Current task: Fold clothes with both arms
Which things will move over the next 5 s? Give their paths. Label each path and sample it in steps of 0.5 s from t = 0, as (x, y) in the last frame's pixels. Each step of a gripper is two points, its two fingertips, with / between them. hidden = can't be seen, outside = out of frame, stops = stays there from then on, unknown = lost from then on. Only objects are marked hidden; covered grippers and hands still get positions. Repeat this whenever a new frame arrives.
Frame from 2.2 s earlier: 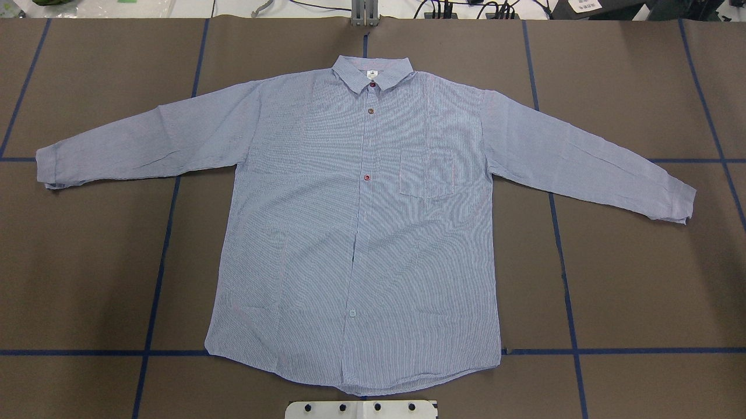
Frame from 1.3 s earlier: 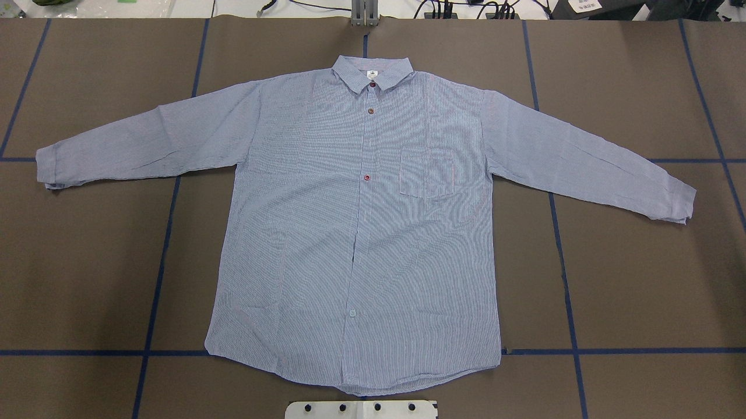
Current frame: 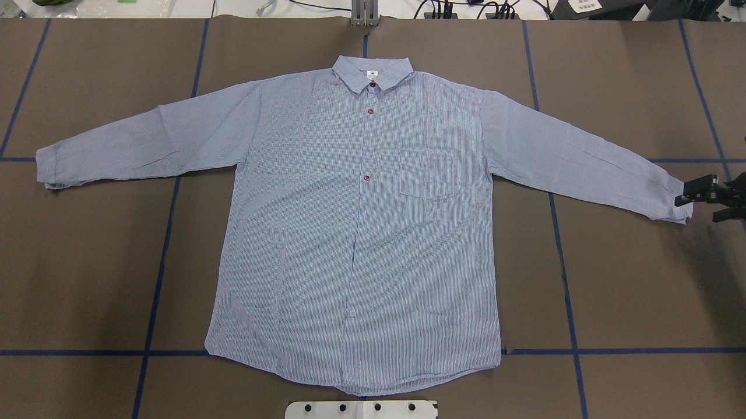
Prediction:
light blue striped shirt: (362, 214) (362, 214) (362, 214) (362, 214) (360, 213) (353, 216) (343, 220) stops
robot's right gripper: (679, 203)/(715, 217) (671, 206)/(703, 220) (673, 212)/(698, 224) (679, 219)/(679, 220) (636, 171)/(636, 171) (508, 118)/(508, 118) (361, 119)/(362, 119) (307, 120)/(308, 120) (297, 122)/(299, 123) (265, 109)/(292, 129) (300, 87)/(338, 117)

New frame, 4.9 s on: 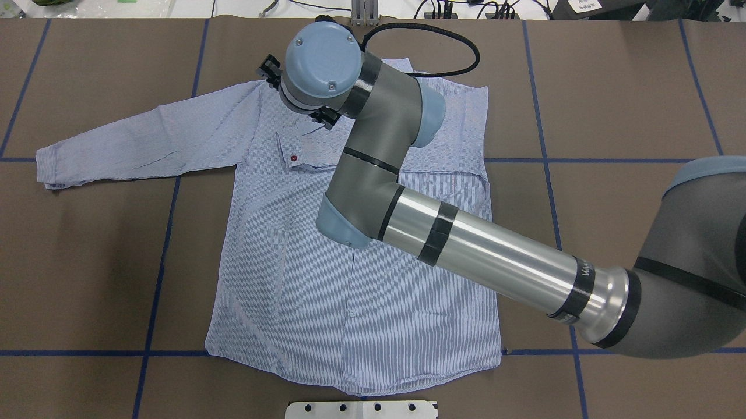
light blue striped shirt: (339, 221) (339, 221) (339, 221) (339, 221) (340, 221) (344, 222) (350, 226) (356, 229) stops
robot's left gripper: outside outside/(32, 154) (12, 169)/(43, 166) (33, 175)/(58, 173) (50, 176)/(56, 176) (73, 150)/(74, 150) (177, 101)/(178, 101) (328, 129)/(328, 129) (391, 152)/(392, 151) (410, 156)/(412, 155) (419, 153)/(433, 144)
robot's right gripper: (280, 87)/(319, 117) (387, 102)/(424, 130) (446, 104)/(483, 129) (466, 103)/(503, 127) (466, 108)/(502, 132) (470, 105)/(507, 129) (525, 97)/(564, 118) (581, 102)/(620, 120) (591, 108)/(631, 126) stops

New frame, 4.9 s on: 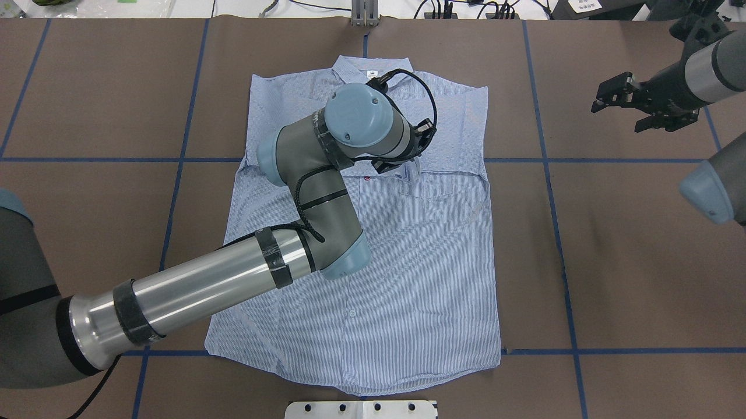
robot's left gripper: (419, 154)/(426, 148) (404, 158)/(427, 143) (316, 177)/(342, 171) (236, 183)/(261, 181) (207, 181)/(237, 179) (206, 181)/(237, 178) (206, 181)/(237, 179) (208, 185)/(239, 180) (197, 237)/(227, 228) (191, 318)/(222, 306) (195, 341)/(222, 331)
robot's right gripper: (594, 109)/(635, 127) (579, 112)/(619, 133) (510, 188)/(549, 212) (467, 304)/(506, 332) (468, 345)/(505, 373) (472, 348)/(506, 374) (478, 350)/(500, 366) (491, 351)/(492, 352) stops

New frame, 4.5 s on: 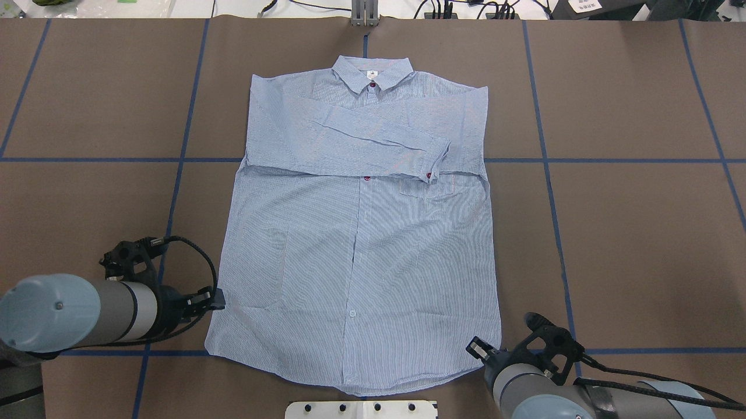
light blue striped shirt: (360, 230) (360, 230) (360, 230) (360, 231) (361, 232) (362, 234) (363, 237) (363, 233) (360, 203) (361, 169) (358, 156)
robot's left gripper: (191, 313)/(223, 302) (194, 341)/(222, 330) (197, 346)/(222, 337) (201, 352)/(221, 344) (210, 348)/(211, 348) (214, 347)/(214, 347) (215, 359)/(215, 359) (210, 339)/(210, 338) (213, 258)/(213, 258) (204, 189)/(205, 189) (196, 138)/(196, 138)
robot's right gripper: (491, 352)/(492, 353) (490, 353)/(491, 354) (490, 354)/(491, 354) (490, 354)/(491, 354) (490, 353)/(491, 354) (491, 350)/(492, 351) (502, 348)/(503, 348) (496, 327)/(497, 328) (487, 259)/(488, 259) (513, 195)/(513, 196) (502, 144)/(502, 144)

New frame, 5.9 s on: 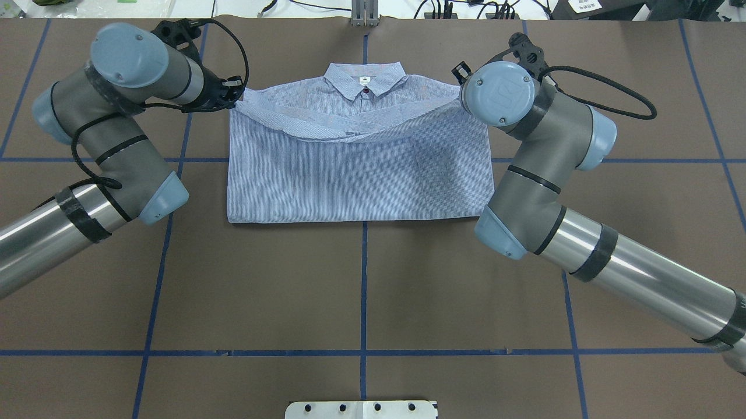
light blue striped shirt: (360, 149) (359, 145) (359, 142) (359, 141) (359, 141) (359, 141) (359, 141) (359, 141) (366, 152) (406, 221) (424, 264)
robot's left gripper: (231, 104)/(232, 104) (239, 94)/(239, 94) (226, 85)/(236, 82) (222, 68)/(238, 62) (208, 71)/(225, 65) (202, 74)/(218, 67) (200, 74)/(217, 68) (199, 74)/(216, 67) (199, 73)/(215, 67) (200, 73)/(217, 66) (211, 96)/(228, 87)
robot's right gripper: (473, 94)/(473, 95) (468, 91)/(468, 92) (469, 87)/(471, 90) (460, 67)/(480, 95) (461, 122)/(487, 154) (467, 170)/(494, 201) (469, 180)/(493, 209) (472, 190)/(484, 205) (482, 210)/(483, 210) (503, 321)/(503, 322) outside

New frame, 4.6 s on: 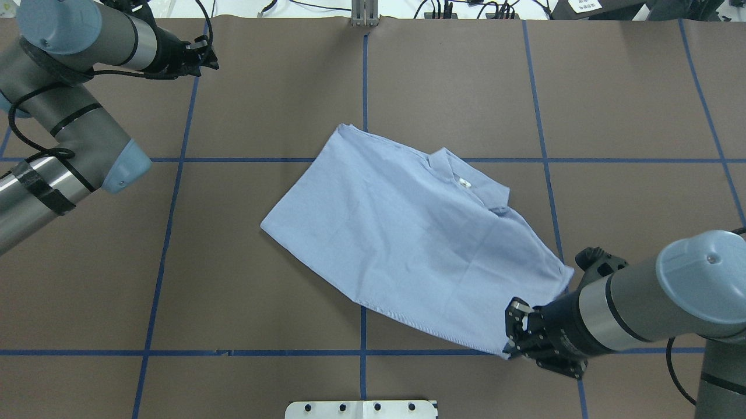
light blue striped shirt: (417, 240) (425, 270) (431, 292) (431, 292) (431, 292) (430, 289) (411, 270) (378, 235) (362, 215) stops
robot's left gripper: (201, 73)/(218, 66) (217, 113)/(235, 103) (252, 203)/(272, 190) (270, 246)/(290, 235) (275, 252)/(294, 242) (285, 243)/(286, 242) (273, 196)/(274, 196) (281, 112)/(281, 111) (276, 88)/(287, 83) (247, 102)/(265, 94) (244, 103)/(263, 95)
robot's right gripper: (506, 352)/(507, 353) outside (496, 259)/(536, 303) (493, 171)/(526, 208) (490, 162)/(523, 198) (490, 164)/(523, 200) (490, 166)/(523, 202) (486, 169)/(519, 204) (447, 197)/(481, 229) (414, 253)/(447, 284) (410, 301)/(444, 331)

